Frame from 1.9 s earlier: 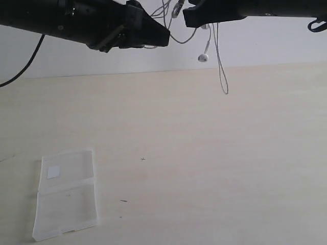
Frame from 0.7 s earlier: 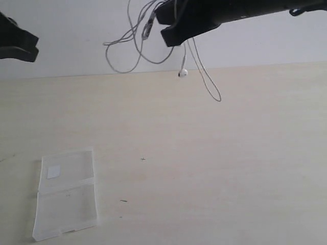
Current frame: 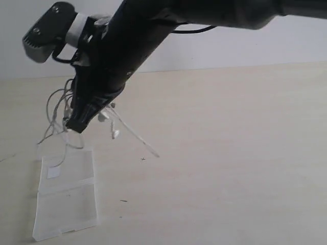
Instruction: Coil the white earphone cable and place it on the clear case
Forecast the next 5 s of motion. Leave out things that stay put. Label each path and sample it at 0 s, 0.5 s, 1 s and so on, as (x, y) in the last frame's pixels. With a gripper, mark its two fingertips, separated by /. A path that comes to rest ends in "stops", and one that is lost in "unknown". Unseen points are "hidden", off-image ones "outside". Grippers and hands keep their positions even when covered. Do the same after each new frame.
white earphone cable: (82, 123) (55, 156) (54, 160) (51, 162) (46, 155) (40, 149) (36, 148) (55, 163) (75, 165) (78, 180) (77, 176)
robot's right gripper: (76, 108)/(76, 108) (54, 141)/(54, 141) (57, 149)/(57, 149) (30, 141)/(30, 141) outside outside (11, 127)/(11, 127) (42, 155)/(42, 155) (71, 153)/(71, 153) (81, 169)/(81, 169) (83, 165)/(83, 164)

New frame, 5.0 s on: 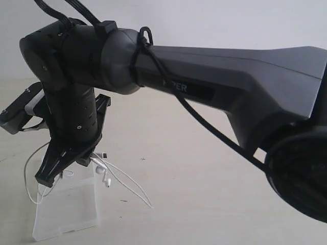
white earphone cable: (77, 176) (76, 182) (75, 200) (70, 207) (63, 200) (59, 197) (58, 195) (68, 202) (73, 210) (76, 210) (78, 210)
robot's right gripper: (83, 165)/(83, 164) (78, 169)/(78, 169) (79, 205)/(79, 205) (62, 196)/(62, 195) (52, 173)/(53, 173) (55, 186)/(55, 186) (59, 183)/(60, 183) (83, 182)/(83, 182) (78, 206)/(79, 206) (63, 202)/(78, 183) (62, 201)/(86, 173)

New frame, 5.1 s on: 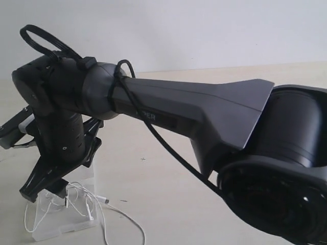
white earphone cable: (79, 210) (80, 207) (80, 209) (81, 210) (81, 211) (81, 211) (81, 211) (81, 211) (81, 211) (78, 209) (73, 200)
robot's right gripper: (60, 196)/(84, 167) (64, 179)/(87, 153) (73, 173)/(93, 151) (59, 183)/(86, 155) (99, 197)/(123, 166) outside/(149, 244) outside outside/(133, 242) outside (97, 214)/(98, 213) (41, 170)/(41, 169)

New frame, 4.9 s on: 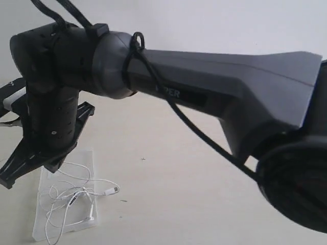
white earphone cable: (73, 200) (72, 202) (72, 201) (74, 207) stops
robot's right gripper: (55, 168)/(55, 168) (41, 179)/(42, 178) (29, 182)/(56, 159) (41, 165)/(65, 143) (148, 76)/(148, 75) (221, 116)/(222, 115) (212, 97)/(213, 97) outside outside outside outside

